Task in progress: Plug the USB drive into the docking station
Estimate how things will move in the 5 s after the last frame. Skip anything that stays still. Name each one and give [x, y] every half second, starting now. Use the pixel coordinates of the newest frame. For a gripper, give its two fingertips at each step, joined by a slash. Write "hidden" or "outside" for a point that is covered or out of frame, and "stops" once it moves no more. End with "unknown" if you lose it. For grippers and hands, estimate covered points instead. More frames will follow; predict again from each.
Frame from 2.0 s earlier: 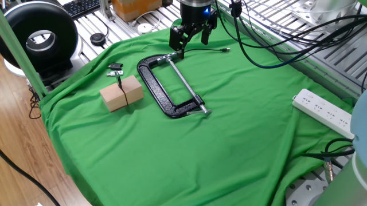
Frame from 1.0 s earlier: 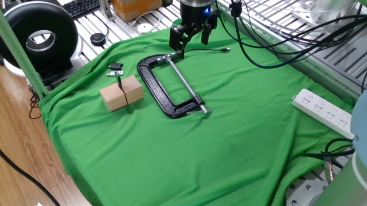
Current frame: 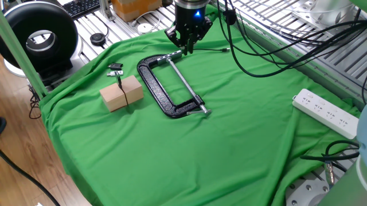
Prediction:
gripper: [186, 53]/[186, 53] [187, 53]/[187, 53] [186, 55]/[186, 55] [181, 60]/[182, 60] [180, 67]/[180, 67] [184, 66]/[185, 66] [175, 63]/[177, 62] [154, 64]/[155, 64] [149, 63]/[149, 63] [140, 63]/[140, 63] [119, 65]/[129, 61]

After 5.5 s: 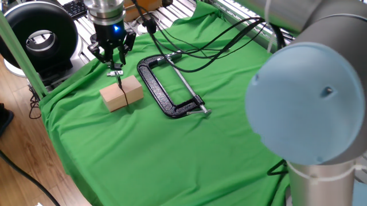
gripper: [112, 68]/[123, 63] [110, 73]/[120, 69] [112, 74]/[122, 70] [114, 77]/[123, 73] [115, 79]/[123, 75] [114, 82]/[123, 79] [115, 84]/[124, 80] stops

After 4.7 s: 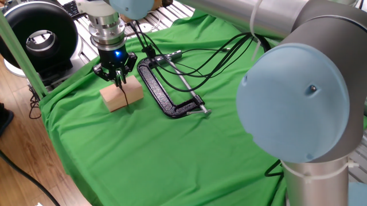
black USB drive: [119, 82] [119, 82] [119, 82] [119, 82] [119, 82] [120, 82] [120, 81] [118, 77] [121, 69] [127, 61] [132, 53]
gripper: [116, 85]/[124, 82] [116, 86]/[124, 83] [116, 86]/[124, 83] [116, 87]/[124, 84] [117, 87]/[123, 84] [120, 86]/[121, 85] [120, 85]/[121, 85] [117, 79]/[118, 79] [122, 66]/[122, 66] [131, 58]/[131, 58] [134, 57]/[135, 56]

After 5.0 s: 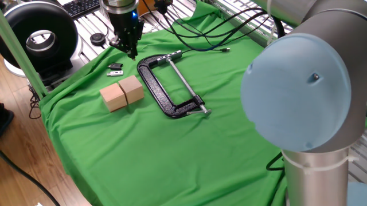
black USB drive: [132, 53] [144, 41] [149, 40] [148, 45] [153, 45] [158, 44] [162, 41] [165, 38] [166, 40] [167, 42] [169, 43]
gripper: [134, 57]/[134, 56] [145, 45]/[145, 45] [151, 41]/[151, 41] [148, 49]/[148, 49] [154, 48]/[154, 48] [158, 48]/[157, 48] [161, 47]/[161, 47] [165, 41]/[165, 41] [165, 45]/[165, 44] [167, 48]/[167, 47] [169, 48]/[169, 47]

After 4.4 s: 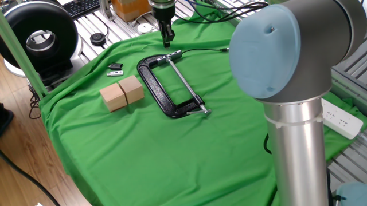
black USB drive: [167, 42] [168, 43] [170, 45] [170, 46] stops

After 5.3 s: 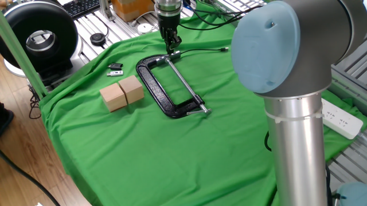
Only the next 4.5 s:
gripper: [169, 54]/[169, 53] [169, 53]/[169, 53] [169, 53]/[169, 53] [169, 53]/[169, 53] [170, 55]/[165, 48] [168, 53]/[163, 46] [166, 42]/[162, 36] [166, 28]/[165, 27] [168, 22]/[168, 22] [165, 19]/[165, 19]

